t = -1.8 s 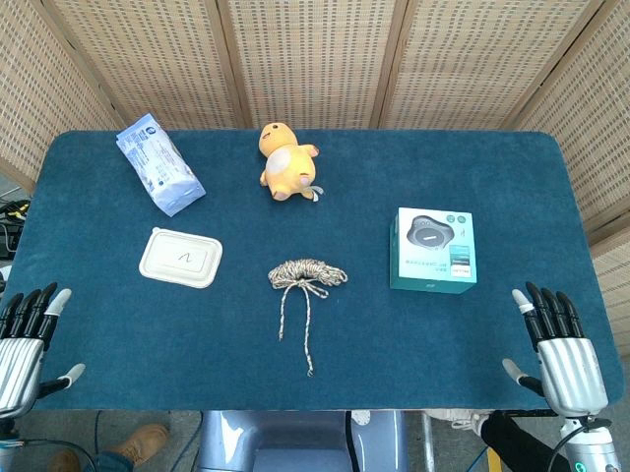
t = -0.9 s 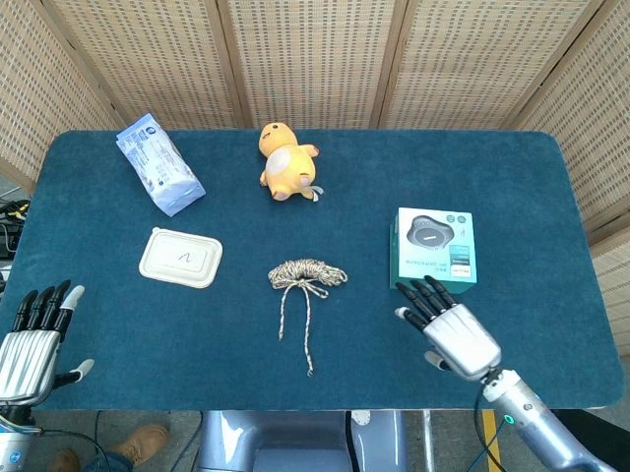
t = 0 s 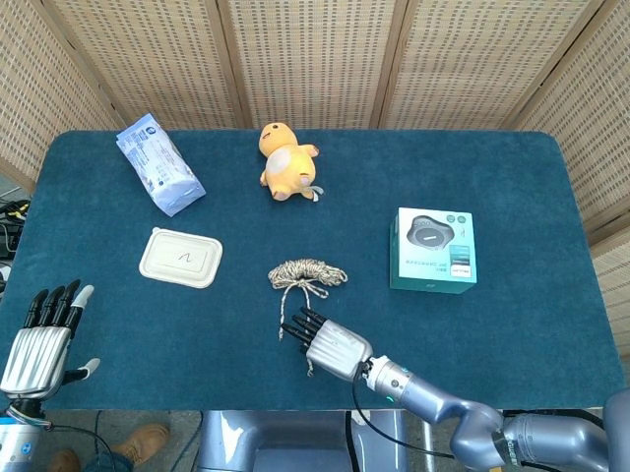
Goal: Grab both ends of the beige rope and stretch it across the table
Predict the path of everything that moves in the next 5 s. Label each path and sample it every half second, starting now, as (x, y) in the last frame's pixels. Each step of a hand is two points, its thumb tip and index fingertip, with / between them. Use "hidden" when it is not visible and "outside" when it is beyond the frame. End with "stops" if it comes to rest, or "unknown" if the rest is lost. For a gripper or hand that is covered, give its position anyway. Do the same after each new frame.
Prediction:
left robot hand: (98, 361)/(92, 287) (100, 361)/(94, 287) (100, 361)/(96, 287) (101, 361)/(96, 287) (102, 361)/(97, 287) (105, 360)/(101, 287) (118, 357)/(120, 286) (176, 333)/(202, 286) (264, 312)/(272, 303) (290, 323)/(299, 317) (294, 328)/(302, 323)
right robot hand: (315, 358)/(302, 348) (306, 363)/(296, 357) (304, 362)/(297, 359) (304, 359)/(298, 356) (305, 356)/(299, 353) (318, 343)/(312, 340) (356, 313)/(352, 312) (373, 307)/(369, 307) (369, 303)/(365, 302) stops

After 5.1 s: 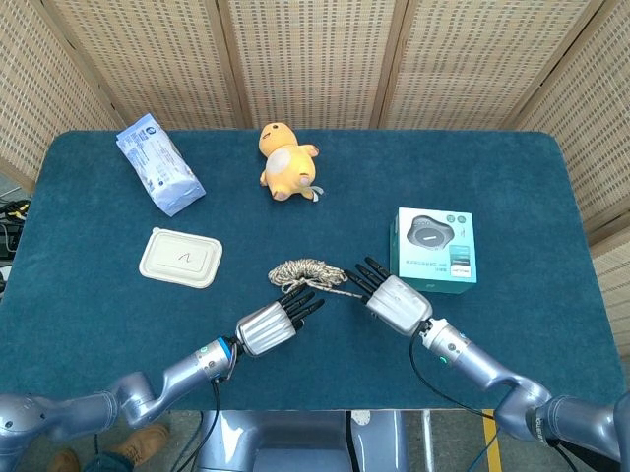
left robot hand: (293, 328)/(301, 324) (298, 331)/(306, 326) (297, 330)/(304, 326) (298, 331)/(305, 328) (297, 332)/(303, 330) (295, 333)/(300, 331) (290, 330)/(295, 328) (260, 311)/(264, 310) (195, 287)/(199, 284) (166, 281)/(171, 274) (154, 297)/(170, 238)
right robot hand: (366, 300)/(362, 299) (367, 300)/(363, 300) (367, 300)/(363, 300) (367, 301)/(363, 301) (366, 301)/(363, 301) (366, 301)/(362, 301) (366, 301)/(362, 301) (373, 296)/(369, 294) (403, 285)/(399, 278) (421, 281)/(416, 271) (442, 297)/(411, 236)

